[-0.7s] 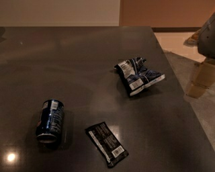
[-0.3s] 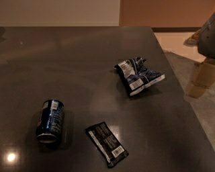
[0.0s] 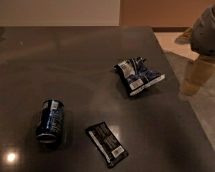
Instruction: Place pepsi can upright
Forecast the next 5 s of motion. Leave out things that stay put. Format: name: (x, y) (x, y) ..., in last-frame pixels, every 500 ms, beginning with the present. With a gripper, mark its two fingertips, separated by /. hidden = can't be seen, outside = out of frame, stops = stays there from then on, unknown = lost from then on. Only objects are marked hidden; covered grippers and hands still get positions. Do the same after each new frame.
robot gripper: (176, 42)/(183, 98) (149, 45)/(166, 100) (122, 51)/(148, 104) (96, 60)/(130, 110) (75, 69)/(115, 115) (57, 77)/(103, 118) (39, 86)/(93, 120) (21, 95)/(83, 121) (12, 105)/(79, 124) (10, 115)/(78, 127) (11, 123)/(78, 128)

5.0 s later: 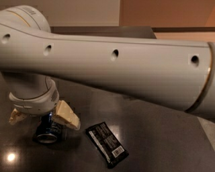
blue pepsi can: (50, 121) (50, 121) (50, 116) (50, 108) (52, 93) (59, 81) (70, 78) (79, 80) (84, 86) (85, 90) (85, 93)
robot gripper: (11, 123)/(78, 128) (27, 127)/(66, 130) (33, 121)/(61, 125) (33, 109)/(59, 117) (35, 88)/(58, 102) (47, 71)/(63, 89) (61, 64)/(70, 84) (74, 64)/(78, 85) (82, 70)/(84, 91) (84, 73)/(85, 94) (85, 77)/(85, 98)

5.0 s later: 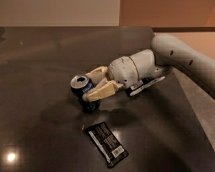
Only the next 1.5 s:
blue pepsi can: (85, 93) (87, 95) (88, 96) (89, 97)
robot gripper: (85, 77)/(85, 98) (85, 75)/(89, 104) (84, 73)/(94, 111) (84, 71)/(97, 115)

